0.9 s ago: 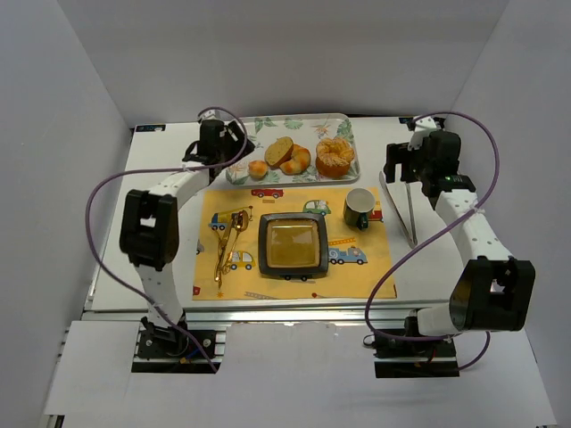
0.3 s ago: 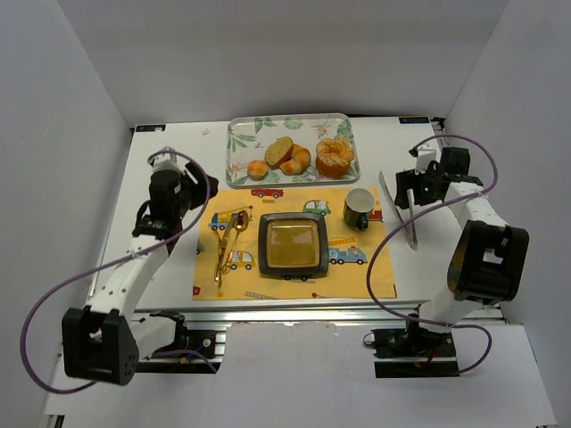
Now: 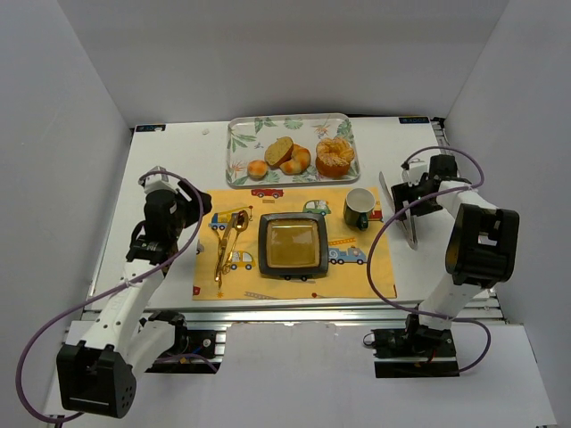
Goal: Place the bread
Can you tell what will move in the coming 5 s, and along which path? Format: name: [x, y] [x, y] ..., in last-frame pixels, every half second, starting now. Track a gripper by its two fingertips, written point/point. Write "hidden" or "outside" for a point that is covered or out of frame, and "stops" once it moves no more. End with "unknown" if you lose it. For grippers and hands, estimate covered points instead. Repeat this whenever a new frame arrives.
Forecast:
slice of bread: [278, 151] [278, 151] [278, 151] [278, 151] [278, 151] [278, 151] [278, 151] [278, 151] [277, 152] [281, 140] [274, 173]
metal tongs: [403, 210] [403, 207] [390, 160] [343, 142] [319, 151] [317, 155] [317, 150] [315, 154] [311, 158] [318, 149] [324, 175]
robot's right gripper: [397, 217]/[420, 211] [400, 217]/[412, 215] [399, 185]/[402, 184] [336, 154]/[340, 147] [318, 157]/[323, 154] [312, 154]/[319, 153] [314, 153]/[324, 154] [312, 158]/[321, 159] [308, 163]/[314, 164] [314, 157]/[317, 159] [324, 179]/[327, 179]

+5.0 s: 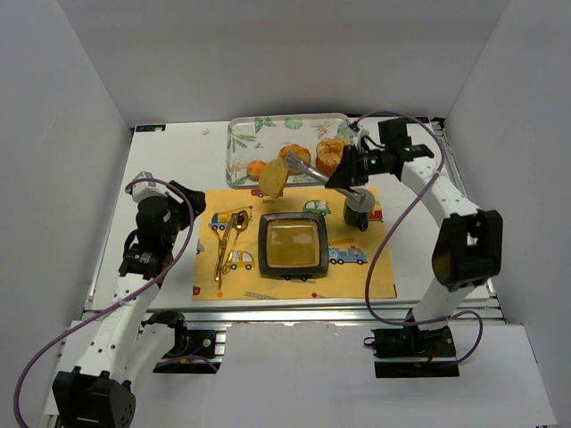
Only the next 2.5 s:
slice of bread: [273, 177] [282, 241] [285, 250] [291, 249] stops
metal tongs: [324, 178] [338, 229] [340, 231] [356, 196] [390, 194] [416, 202]
robot's left gripper: [186, 205]/[202, 193] [190, 207]/[206, 195] [190, 205]/[206, 194] [202, 198]/[204, 196] [269, 227]/[282, 227] [271, 234]/[286, 238]
robot's right gripper: [326, 185]/[328, 185] [344, 244]/[346, 242] [342, 237]/[345, 234] [343, 219]/[343, 219] [410, 194]/[412, 194] [409, 210]/[435, 209]

